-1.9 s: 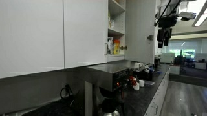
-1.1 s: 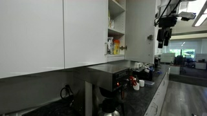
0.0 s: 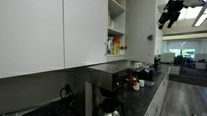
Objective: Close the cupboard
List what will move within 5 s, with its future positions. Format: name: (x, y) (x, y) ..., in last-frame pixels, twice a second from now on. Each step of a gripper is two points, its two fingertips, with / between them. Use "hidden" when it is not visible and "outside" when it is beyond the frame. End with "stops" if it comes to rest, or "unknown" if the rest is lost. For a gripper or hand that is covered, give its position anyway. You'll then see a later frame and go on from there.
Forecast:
gripper: (168, 27)/(160, 29) (170, 23)/(161, 24) (169, 22)/(160, 23) (169, 22)/(160, 23) (169, 22)/(160, 23) (169, 21)/(160, 22) (170, 21)/(161, 21) (167, 22)/(159, 21) (164, 24)/(157, 23) (159, 26)/(153, 25) (156, 26)/(150, 26)

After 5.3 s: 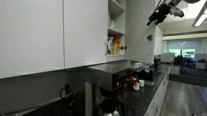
white cupboard door: (140, 30) (139, 30) (139, 30) (137, 30) (135, 30) (133, 30) (130, 30) (125, 30) (123, 30) (121, 30) (120, 30)
gripper: (154, 26)/(148, 25) (152, 26)/(146, 25) (151, 25)/(146, 24) (149, 24)/(144, 23) (146, 26)/(141, 24) (142, 27)/(138, 26) (135, 26)/(131, 25) (128, 26)/(125, 27) (128, 28)/(125, 29) (136, 28)/(134, 28) (144, 29)/(143, 27)

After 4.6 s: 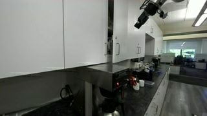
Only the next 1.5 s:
gripper: (138, 28)/(136, 27) (145, 30)/(144, 28) (150, 40)/(149, 38) (150, 44)/(149, 43)

